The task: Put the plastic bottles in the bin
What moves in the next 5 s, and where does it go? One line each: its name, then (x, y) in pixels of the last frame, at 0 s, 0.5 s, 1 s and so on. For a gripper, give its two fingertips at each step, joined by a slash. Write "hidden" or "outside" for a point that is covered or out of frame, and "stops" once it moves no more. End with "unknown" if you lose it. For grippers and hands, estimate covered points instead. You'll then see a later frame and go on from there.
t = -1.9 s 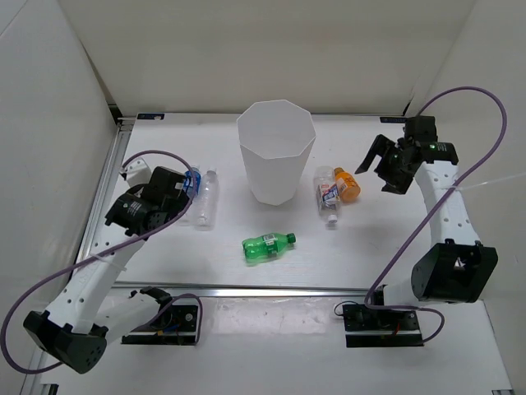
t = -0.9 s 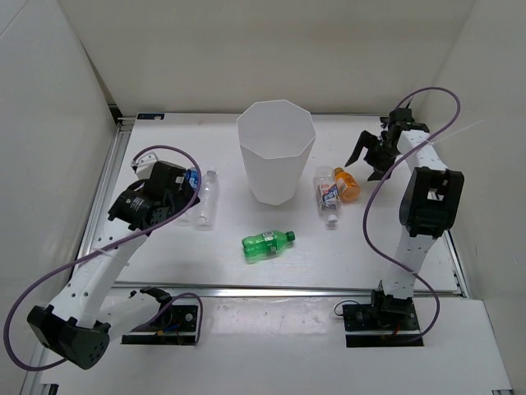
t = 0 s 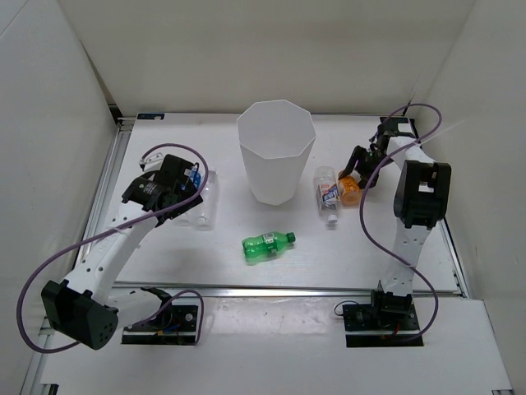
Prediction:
orange bottle: (348, 188) (341, 129) (315, 99) hidden hidden hidden hidden hidden hidden hidden hidden
clear bottle with blue label: (187, 196) (187, 196) (187, 196) (187, 196) (188, 194) (190, 192) (182, 164) (191, 73) (280, 93) hidden hidden
clear unlabelled bottle: (206, 198) (206, 198) (206, 198) (206, 198) (206, 198) (207, 198) (228, 194) (233, 195) (223, 201) (210, 208) (203, 212)
robot's left gripper: (166, 216)/(192, 202) (170, 211)/(197, 199) (173, 194)/(201, 183) (158, 196)/(185, 184) (158, 199)/(185, 190) (170, 197)/(195, 190) (176, 205)/(190, 200) (189, 88)/(204, 76) (279, 108)/(299, 102) (240, 103)/(269, 96) (164, 189)/(189, 173)
robot's right gripper: (341, 180)/(355, 189) (354, 151)/(367, 162) (304, 70)/(315, 78) (287, 101)/(305, 111) (317, 115)/(338, 127) (316, 131)/(338, 143) (318, 129)/(340, 140) (316, 134)/(338, 145) (328, 137)/(350, 150) (336, 160)/(359, 175) (324, 189)/(349, 201)

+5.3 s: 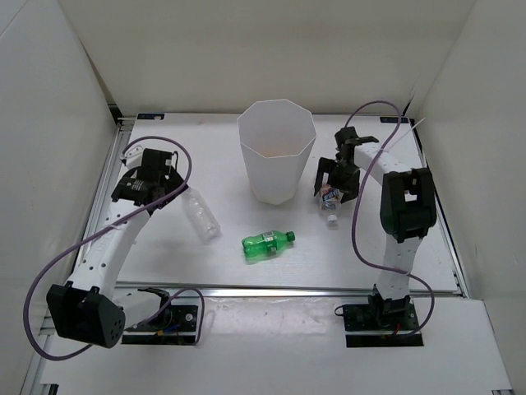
clear unlabelled bottle: (201, 213) (209, 209) (217, 204) (222, 201) (220, 201) (226, 197) (221, 196) (219, 134) (249, 91) (286, 123) (288, 132)
clear bottle with white, blue and orange label: (329, 197) (338, 164) (337, 97) (290, 131) (288, 148) (288, 145) (288, 145) (288, 145) (288, 146) (288, 147) hidden
robot's left gripper: (154, 206)/(178, 188) (152, 215)/(176, 197) (160, 211)/(183, 194) (173, 208)/(196, 193) (205, 192)/(227, 178) (206, 200)/(228, 188) (216, 200)/(233, 190) (200, 125)/(217, 112) (249, 86)/(268, 77) (231, 115)/(259, 108) (162, 185)/(189, 171)
robot's right gripper: (317, 195)/(341, 202) (334, 196)/(348, 201) (318, 90)/(335, 94) (277, 112)/(304, 113) (314, 91)/(344, 92) (324, 110)/(355, 114) (328, 110)/(359, 114) (329, 111)/(359, 116) (330, 112)/(358, 120) (323, 131)/(349, 134) (238, 214)/(256, 190)

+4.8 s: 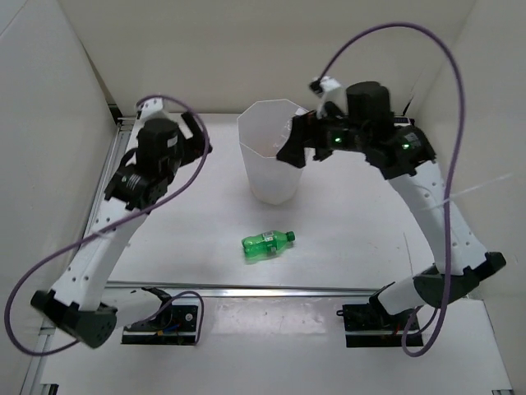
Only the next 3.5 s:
green bottle: (268, 244) (268, 244) (270, 247) (266, 245) (269, 129) (262, 133) (264, 140) (265, 143)
robot's left gripper: (179, 147)/(207, 136) (153, 205)/(180, 190) (148, 219)/(175, 203) (137, 224)/(165, 207) (133, 232)/(160, 213) (139, 233)/(165, 216) (139, 235)/(164, 217) unknown
robot's right gripper: (276, 156)/(300, 144) (249, 255)/(261, 227) (256, 258)/(266, 233) (255, 249)/(262, 239) (245, 122)/(262, 112) (247, 112)/(275, 101) (292, 110)/(321, 111) unknown

